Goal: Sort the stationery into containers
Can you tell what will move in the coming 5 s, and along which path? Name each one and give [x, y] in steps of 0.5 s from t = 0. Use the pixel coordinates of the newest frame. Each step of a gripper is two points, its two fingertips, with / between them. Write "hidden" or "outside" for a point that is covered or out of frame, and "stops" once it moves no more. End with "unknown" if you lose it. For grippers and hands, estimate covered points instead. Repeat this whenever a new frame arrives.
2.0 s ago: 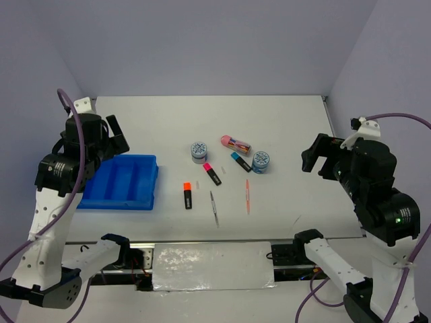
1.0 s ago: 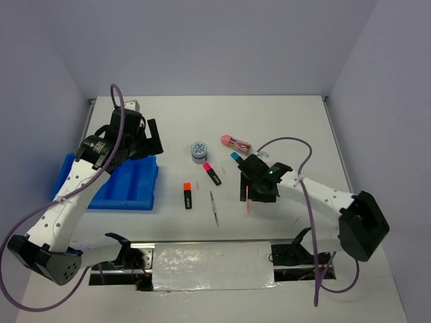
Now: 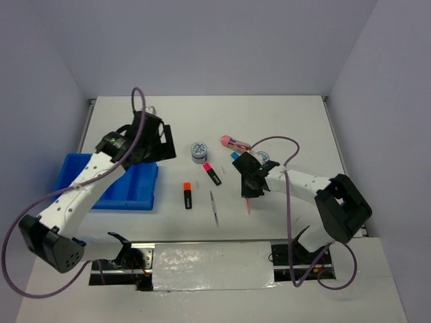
orange pen: [247, 196] [257, 186] [262, 180] [260, 182] [258, 182] [244, 189] [231, 182] [227, 173] [226, 171] stops
clear pinkish pen cap: [197, 185] [197, 185] [197, 185] [197, 185] [197, 185] hidden [217, 139] [220, 137] stops
robot's left gripper: [149, 158]/[173, 153] [193, 182]/[206, 181] [196, 182]/[206, 181] [194, 181]/[203, 180] [197, 183]/[200, 183] [203, 173]/[203, 173] [215, 133]/[215, 133] [220, 135]/[220, 135] stops
robot's right gripper: [248, 196]/[248, 196] [262, 175]/[262, 175] [263, 182]/[263, 182] [260, 184]/[260, 184] [259, 184]/[259, 184] [245, 191]/[245, 191] [230, 185]/[230, 185] [227, 176]/[227, 176] [226, 175]/[226, 175] stops

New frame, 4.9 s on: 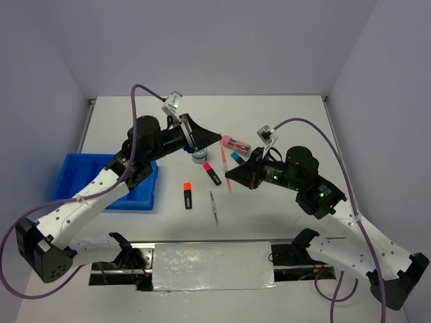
orange pen: [226, 169] [226, 170] [226, 168] [226, 168] [224, 164] [221, 158] [220, 154] [222, 154] [222, 154] [221, 153] [220, 145]
clear pinkish pen cap: [221, 137] [220, 137] [220, 138] [220, 139] [220, 139] [217, 135] [217, 130] [219, 130] [220, 131] [219, 130] [216, 121]
robot's left gripper: [220, 136]/[220, 136] [220, 135]/[220, 135] [220, 136]/[220, 136] [220, 137]/[220, 137] [220, 138]/[220, 138] [219, 135]/[219, 135] [220, 139]/[221, 140] [225, 141]/[226, 142] [221, 130]/[227, 137] [220, 122]/[225, 125] [223, 124]/[223, 124]
robot's right gripper: [226, 173]/[226, 173] [226, 173]/[226, 173] [226, 173]/[226, 173] [227, 171]/[227, 171] [224, 166]/[224, 166] [222, 161]/[222, 161] [220, 155]/[220, 155] [213, 154]/[213, 153] [212, 153]/[213, 152] [212, 154]/[213, 152] [211, 149]/[212, 148]

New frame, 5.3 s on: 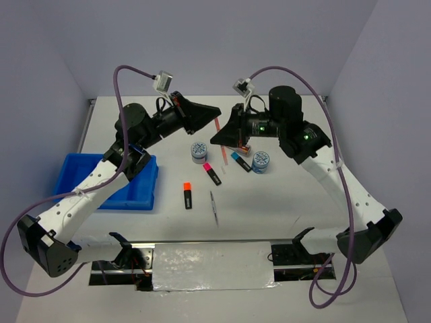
orange pen: [220, 137] [222, 125] [229, 129] [232, 138] [230, 142] [226, 143] [224, 144] [222, 146] [222, 145] [216, 142] [160, 148]
clear pinkish pen cap: [214, 113] [214, 103] [225, 105] [231, 113] [229, 118] [225, 120] [223, 120] [219, 122] [219, 121] [220, 118] hidden
robot's left gripper: [222, 114]/[222, 114] [223, 107]/[223, 107] [230, 105]/[232, 106] [227, 131]/[237, 137] [211, 123]/[220, 127] [227, 131]/[231, 135] [225, 129]/[230, 132] [221, 120]/[226, 124] [224, 125]/[227, 128] [221, 117]/[222, 118] [149, 133]/[152, 133]
robot's right gripper: [211, 138]/[212, 137] [212, 127]/[212, 126] [219, 131]/[219, 130] [221, 137]/[222, 136] [220, 142]/[220, 141] [215, 143]/[216, 141] [215, 143]/[216, 141] [211, 146]/[212, 144] [210, 146]/[211, 144] [209, 150]/[218, 139] [238, 160]/[253, 150]

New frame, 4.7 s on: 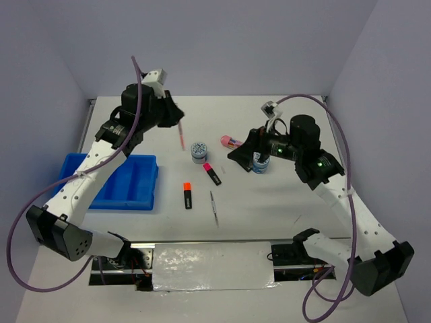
orange pen: [180, 127] [141, 168] [139, 184] [139, 185] [139, 185] [139, 185] [139, 185] [139, 185] hidden hidden hidden
grey pen: [214, 209] [214, 209] [214, 209] [214, 209] [214, 209] [215, 209] [219, 208] [271, 173] [269, 178] [266, 180] [260, 182]
robot's left gripper: [181, 113]/[184, 113] [139, 155]/[141, 155] [133, 166]/[145, 165] [131, 153]/[154, 150] [137, 133]/[161, 128] [140, 146]/[164, 142] [143, 140]/[166, 133] [210, 152]/[231, 147] [216, 163]/[230, 159] [217, 168]/[228, 165] [221, 170]/[223, 169]
robot's right gripper: [228, 154]/[241, 146] [238, 165]/[253, 155] [236, 166]/[251, 157] [223, 177]/[241, 171] [211, 205]/[226, 199] [212, 209]/[220, 206] [213, 202]/[213, 202] [272, 174]/[272, 174] [269, 178]/[269, 178] [267, 179]/[267, 179] [265, 181]/[265, 181]

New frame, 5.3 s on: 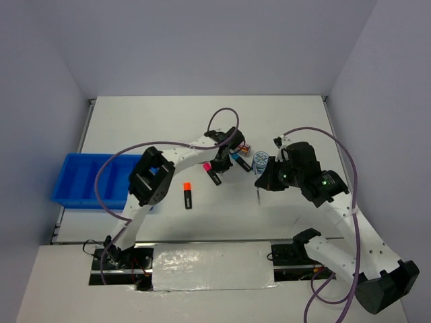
grey pen: [257, 183] [229, 181] [216, 168] [217, 166] [217, 165] [217, 165] [216, 165] [215, 166] [214, 166] stops
clear greyish pen cap: [223, 170] [211, 123] [211, 128] [210, 129] stops
robot's left gripper: [219, 171]/[221, 171] [213, 121]/[214, 120] [210, 126]/[211, 126] [211, 127]/[211, 127] [212, 132]/[212, 132] stops
robot's right gripper: [257, 183]/[257, 183] [225, 183]/[225, 183] [217, 168]/[217, 168] [217, 166]/[217, 166] [216, 166]/[216, 166] stops

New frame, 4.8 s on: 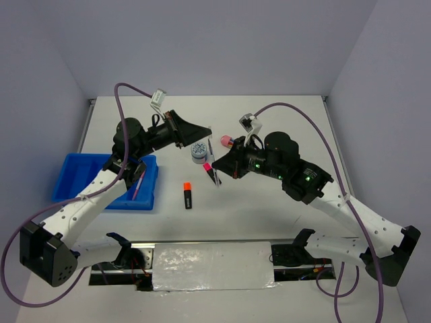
grey pen: [213, 163] [214, 163] [215, 161] [214, 154] [210, 144] [206, 138] [212, 134] [215, 140] [214, 143] stops
clear greyish pen cap: [210, 132] [209, 133] [209, 132] [208, 129] [203, 121] [200, 115] [206, 111] [211, 116] [209, 121] stops
robot's left gripper: [210, 130]/[211, 130] [210, 130]/[210, 130] [210, 130]/[210, 130] [209, 129]/[210, 129] [202, 122]/[202, 122] [205, 125]/[207, 126] [212, 128]/[212, 129] [215, 133]/[216, 134] [210, 107]/[213, 113] [214, 116]/[217, 119] [214, 115]/[214, 116]
robot's right gripper: [213, 163]/[213, 163] [215, 164]/[215, 164] [215, 163]/[215, 163] [213, 155]/[213, 155] [212, 139]/[212, 139] [207, 131]/[207, 131] [211, 134]/[211, 134] [206, 145]/[206, 145] [204, 153]/[205, 151] [204, 153]/[205, 151] [203, 146]/[204, 144]

